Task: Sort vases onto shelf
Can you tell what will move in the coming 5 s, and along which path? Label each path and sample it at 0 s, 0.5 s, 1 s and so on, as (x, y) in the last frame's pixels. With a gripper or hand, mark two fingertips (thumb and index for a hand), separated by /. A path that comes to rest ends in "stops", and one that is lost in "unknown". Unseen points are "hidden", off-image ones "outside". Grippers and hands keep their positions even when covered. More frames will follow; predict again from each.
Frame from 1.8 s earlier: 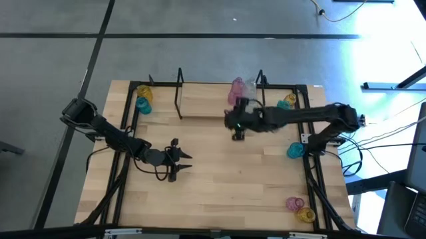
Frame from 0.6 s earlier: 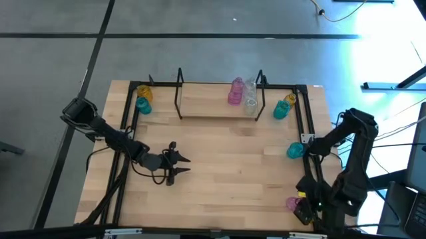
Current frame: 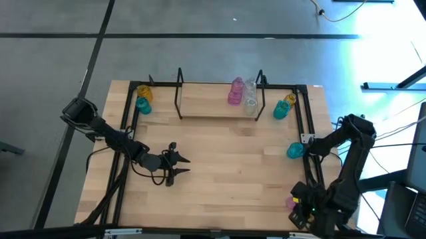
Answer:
pink vase: (295, 204) hidden hidden hidden (294, 204) (270, 192) (251, 168) (235, 142) (234, 108) (235, 101) (234, 104)
robot's left gripper: (191, 162)/(191, 169) (191, 162)/(191, 169) (191, 162)/(191, 169) (191, 162)/(191, 169) (191, 162)/(191, 169) (191, 162)/(190, 169) (191, 163)/(191, 170) (192, 164)/(192, 171) (196, 156)/(197, 163) (202, 146)/(202, 153) (198, 148)/(198, 154)
robot's right gripper: (293, 210)/(299, 203) (294, 207)/(299, 202) (294, 208)/(298, 203) (295, 206)/(299, 202) (297, 204)/(297, 203) (275, 191)/(275, 191) (254, 170)/(254, 170) (242, 140)/(242, 140) (241, 109)/(241, 109) (243, 100)/(243, 100) (240, 103)/(240, 102)

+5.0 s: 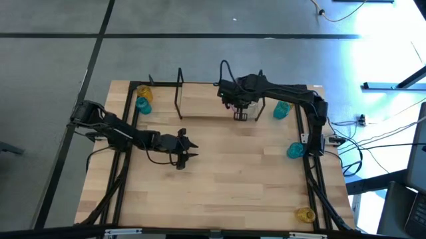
robot's left gripper: (198, 148)/(198, 154) (198, 148)/(198, 154) (198, 147)/(198, 154) (198, 147)/(198, 154) (198, 147)/(198, 154) (199, 145)/(199, 152) (201, 143)/(201, 149) (185, 125)/(187, 132) (158, 104)/(162, 108) (145, 97)/(150, 101) (140, 99)/(144, 102)
robot's right gripper: (240, 103)/(240, 102) (238, 105)/(238, 105) (238, 105)/(238, 105) (238, 107)/(238, 103) (240, 116)/(241, 111) (250, 134)/(250, 129) (249, 148)/(248, 143) (244, 150)/(244, 145) stops

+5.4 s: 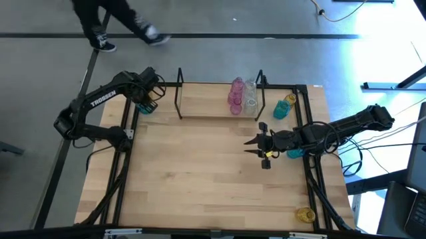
teal vase: (144, 106) (144, 106) (144, 106) (144, 107) (144, 108) (146, 111) (148, 117) hidden hidden hidden (200, 125)
robot's left gripper: (140, 100)/(144, 104) (140, 100)/(145, 103) (140, 100)/(144, 104) (141, 103)/(145, 107) (143, 105)/(146, 108) (145, 108)/(146, 108) (147, 119)/(148, 120) (153, 129)/(153, 130) (162, 138)/(163, 139) (173, 140)/(174, 141) (194, 127)/(194, 128)

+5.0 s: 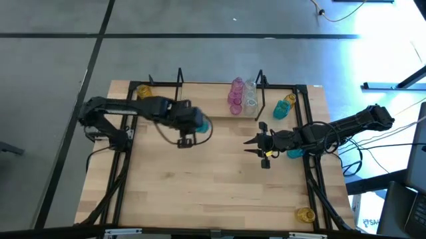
teal vase: (200, 125) (211, 105) (213, 92) (216, 87) (219, 86) stops
hand on the left: outside outside outside (185, 231)/(190, 216) (186, 231)/(192, 215) (188, 230)/(194, 214) (190, 230)/(196, 214) (191, 230)/(198, 212) (194, 230)/(199, 212) stops
robot's left gripper: (194, 127)/(194, 128) (205, 104)/(205, 105) (210, 91)/(210, 92) (215, 84)/(215, 85) (216, 86)/(216, 87) (217, 85)/(218, 87) (218, 85)/(219, 87) (220, 83)/(220, 88) (220, 83)/(220, 88) stops

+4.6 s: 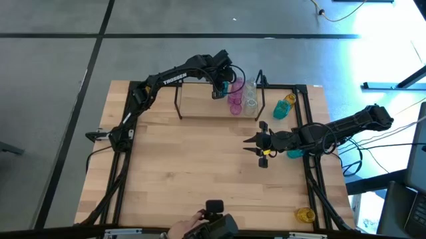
hand on the left: (196, 231)/(202, 213) (196, 231)/(202, 213) (189, 236)/(192, 224) outside outside outside outside outside (189, 236)/(190, 225) (190, 235)/(190, 222) (190, 234)/(191, 220)
robot's left gripper: (223, 82)/(224, 87) (223, 81)/(223, 86) (220, 74)/(220, 79) (210, 100)/(209, 104) (197, 115)/(196, 121) (192, 118)/(191, 123) (194, 117)/(194, 123) (212, 98)/(213, 103) (219, 85)/(221, 90) (220, 83)/(222, 87) (221, 82)/(223, 86)
robot's right gripper: (243, 148)/(244, 143) (243, 148)/(244, 143) (243, 148)/(244, 143) (244, 148)/(244, 143) (243, 148)/(243, 143) (254, 131)/(256, 126) (255, 126)/(257, 121) stops

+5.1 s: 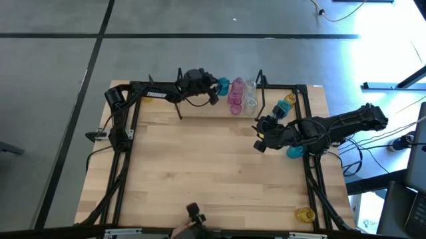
teal vase: (282, 110) (282, 110) (282, 110) (282, 110) (282, 110) (282, 110) (282, 110) (281, 110) (281, 111) (281, 112) (272, 123)
wooden shelf: (220, 99) (220, 99) (220, 99) (220, 99) (220, 99) (215, 100) (211, 100) stops
robot's left gripper: (220, 81)/(223, 85) (220, 79)/(222, 83) (220, 78)/(223, 83) (221, 80)/(223, 84) (206, 91)/(208, 96) (194, 112)/(195, 118) (195, 113)/(196, 118) (188, 114)/(190, 119) stops
robot's right gripper: (253, 126)/(255, 121) (253, 126)/(255, 121) (253, 126)/(255, 121) (253, 126)/(255, 121) (259, 122)/(262, 118) (274, 107)/(278, 104) (276, 108)/(280, 105) (281, 106)/(285, 103) (281, 109)/(285, 106) (279, 113)/(282, 110) (280, 113)/(281, 113)

